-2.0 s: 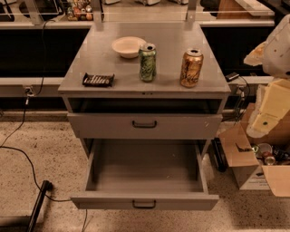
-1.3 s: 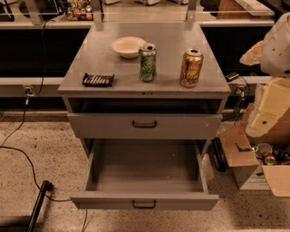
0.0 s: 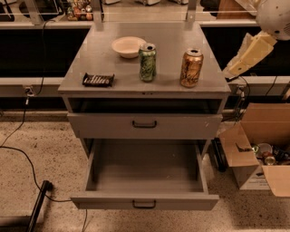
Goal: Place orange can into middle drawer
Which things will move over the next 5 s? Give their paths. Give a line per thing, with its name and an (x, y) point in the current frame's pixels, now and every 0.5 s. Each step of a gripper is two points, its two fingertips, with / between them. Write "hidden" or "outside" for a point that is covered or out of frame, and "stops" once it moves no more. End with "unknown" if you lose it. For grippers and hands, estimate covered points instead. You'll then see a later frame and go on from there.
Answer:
orange can: (192, 68) (192, 68) (192, 68) (192, 68) (192, 68) (192, 68) (192, 68) (193, 65) (194, 63) (195, 66) (191, 81)
robot gripper: (226, 75)/(232, 0) (210, 79)/(223, 17) (188, 86)/(213, 40) (186, 85)/(218, 48) (184, 81)/(218, 52) (181, 75)/(214, 53) (179, 68)/(208, 50) (182, 59)/(202, 47) (185, 57)/(204, 45) (186, 61)/(205, 47) (182, 77)/(198, 61)

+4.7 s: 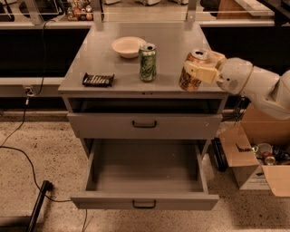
orange can: (194, 70) (189, 86) (186, 101) (184, 114) (188, 126) (184, 132) (186, 143) (187, 155) (183, 159) (176, 164) (173, 166)
robot gripper: (185, 65)/(204, 51) (180, 84)/(196, 66) (178, 100)/(191, 82) (177, 116)/(187, 98) (183, 129)/(188, 110) (179, 135)/(183, 115) (181, 148)/(182, 128) (182, 161)/(181, 142) (177, 165)/(176, 146) (171, 170)/(170, 152) (167, 172)/(167, 154)

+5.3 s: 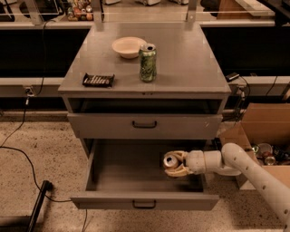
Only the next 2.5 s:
orange can: (171, 166) (171, 167) (171, 169) (170, 169) (170, 172) (171, 174)
robot gripper: (165, 171)/(166, 154) (166, 172)/(166, 155) (165, 173)/(165, 156) (164, 174)/(164, 157) (167, 182)/(165, 153) (171, 188)/(166, 148)

